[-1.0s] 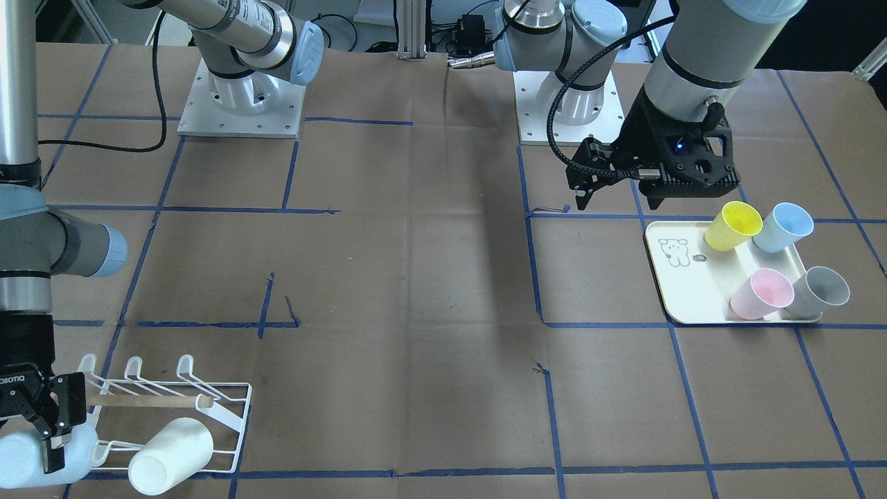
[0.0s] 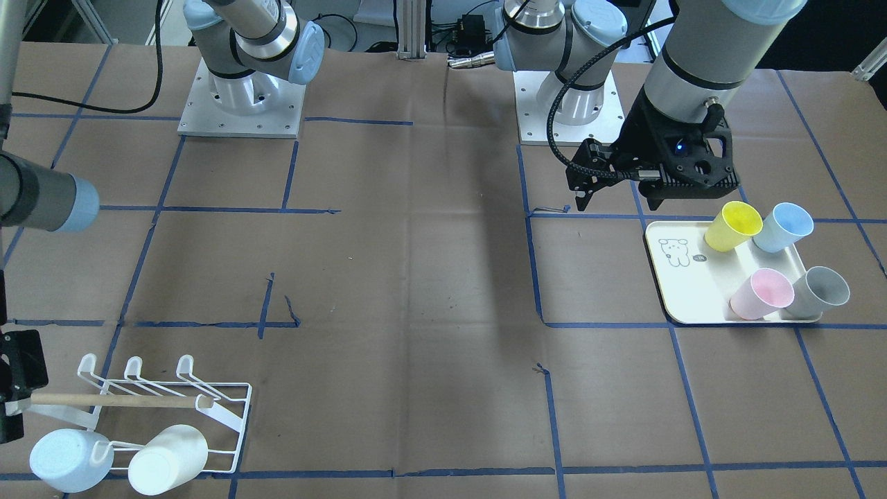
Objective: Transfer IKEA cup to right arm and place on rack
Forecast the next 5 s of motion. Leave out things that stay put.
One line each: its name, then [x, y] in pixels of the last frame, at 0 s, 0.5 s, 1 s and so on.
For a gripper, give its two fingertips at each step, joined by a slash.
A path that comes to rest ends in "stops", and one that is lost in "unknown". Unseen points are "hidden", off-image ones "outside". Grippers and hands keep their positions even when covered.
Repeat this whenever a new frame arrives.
robot's right gripper: [7, 437]/outside [56, 368]/outside [137, 287]/[69, 292] [194, 202]/[129, 202] [235, 160]/[167, 156] [256, 157]/[188, 155] [263, 159]/[194, 157] stops

